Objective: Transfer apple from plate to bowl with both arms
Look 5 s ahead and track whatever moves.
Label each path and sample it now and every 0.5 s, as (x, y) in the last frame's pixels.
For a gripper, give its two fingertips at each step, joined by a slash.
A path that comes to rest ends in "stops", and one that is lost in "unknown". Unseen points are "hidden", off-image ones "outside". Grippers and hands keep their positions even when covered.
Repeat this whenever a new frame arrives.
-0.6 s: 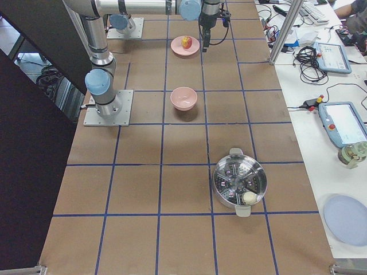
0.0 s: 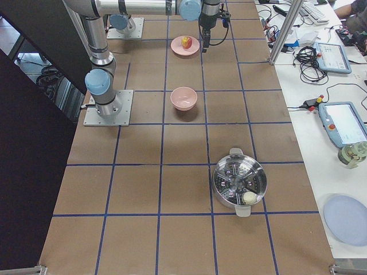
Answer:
red-yellow apple: (186, 42) hidden hidden (186, 42) (186, 42) (186, 42) (187, 37) (188, 32) (191, 27) (192, 37) (192, 52)
pink bowl: (183, 99) (183, 99) (183, 99) (183, 99) (183, 99) (182, 98) (188, 85) (193, 73) (192, 69) stops
robot's left gripper: outside outside/(186, 4) (185, 20)/(183, 28) (190, 32)/(188, 40) (189, 38)/(187, 46) (188, 39)/(186, 47) (188, 39)/(186, 45) (191, 28)/(189, 34) (194, 24)/(193, 30) (189, 32)/(190, 38) (190, 51)/(194, 57)
robot's right gripper: (203, 41)/(204, 52) (203, 52)/(204, 63) (198, 82)/(200, 95) (190, 96)/(192, 109) (184, 103)/(185, 115) (179, 107)/(179, 112) (187, 100)/(187, 100) (190, 80)/(190, 80) (189, 75)/(189, 77) (199, 67)/(198, 78) (208, 56)/(206, 68)

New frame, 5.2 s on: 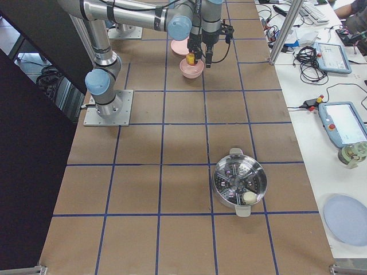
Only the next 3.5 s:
red-yellow apple: (192, 59) (190, 67) stops
robot's left gripper: (190, 56)/(195, 62) (188, 62)/(194, 69) (191, 51)/(196, 59) (193, 19)/(195, 26) outside/(193, 4) outside stops
robot's right gripper: (209, 55)/(208, 67) (207, 56)/(206, 68) (206, 57)/(205, 69) (205, 51)/(204, 63) (204, 41)/(203, 53) stops

